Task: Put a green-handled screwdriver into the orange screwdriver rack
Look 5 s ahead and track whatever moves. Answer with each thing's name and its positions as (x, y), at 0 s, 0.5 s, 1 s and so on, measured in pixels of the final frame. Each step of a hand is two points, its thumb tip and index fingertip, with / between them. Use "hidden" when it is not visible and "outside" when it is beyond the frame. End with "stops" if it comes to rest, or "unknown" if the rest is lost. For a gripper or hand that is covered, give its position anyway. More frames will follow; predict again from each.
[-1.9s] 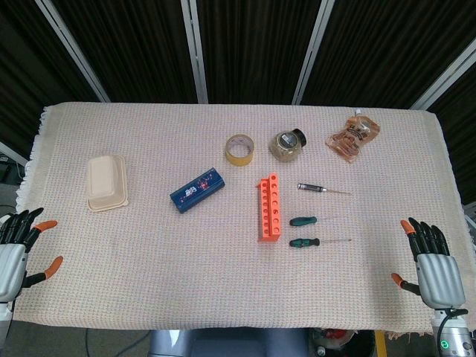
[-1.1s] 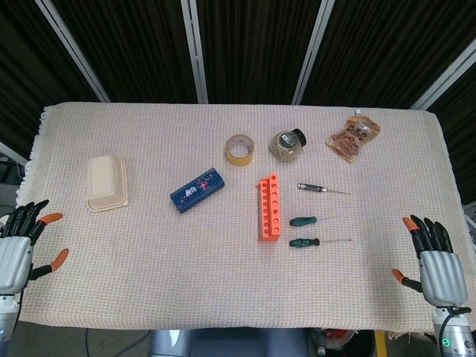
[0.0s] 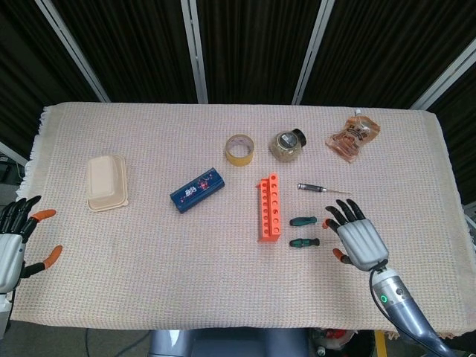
green and black screwdriver: (318, 242) (318, 242) (318, 242) (318, 242) (318, 242) (320, 246) (321, 249) (321, 250) (321, 251) (321, 251) (319, 244)
left hand: (61, 247)/(55, 212) (64, 242)/(58, 207) (66, 239)/(62, 205) stops
right hand: (334, 250)/(324, 227) (314, 239)/(305, 224) (315, 247)/(307, 233) (313, 248)/(305, 234) (312, 251)/(303, 236) (313, 256)/(305, 241) (316, 257)/(309, 244) (314, 263)/(306, 248) (309, 262)/(301, 248) (307, 260)/(302, 248) (306, 249)/(306, 235)

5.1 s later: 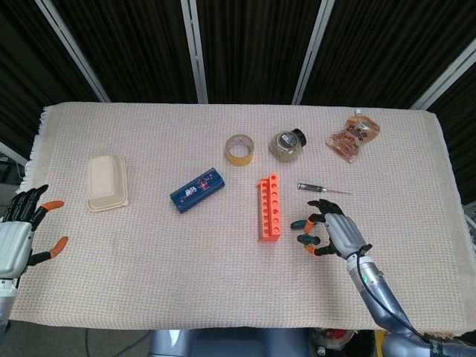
green and black screwdriver: (318, 242) (307, 230) (292, 216) (282, 207) (279, 205) (278, 208) (278, 212) (278, 214) (278, 215) (275, 212) (270, 219)
left hand: (67, 238)/(62, 203) (81, 241)/(81, 207) (87, 242)/(87, 208) stops
right hand: (306, 246)/(306, 232) (304, 232)/(306, 215) (293, 219)/(295, 201) (282, 209)/(284, 193) (278, 207)/(281, 192) (277, 211)/(279, 195) (276, 214)/(279, 200) (277, 216)/(279, 202) (279, 217)/(279, 201) (280, 218)/(275, 194) (285, 221)/(280, 196)

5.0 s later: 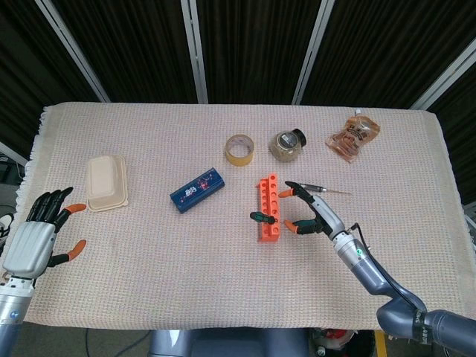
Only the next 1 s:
left hand: (85, 241)/(85, 206) (81, 238)/(80, 203) (72, 237)/(68, 202)
right hand: (285, 221)/(280, 196) (303, 215)/(298, 185) (359, 208)/(360, 173)

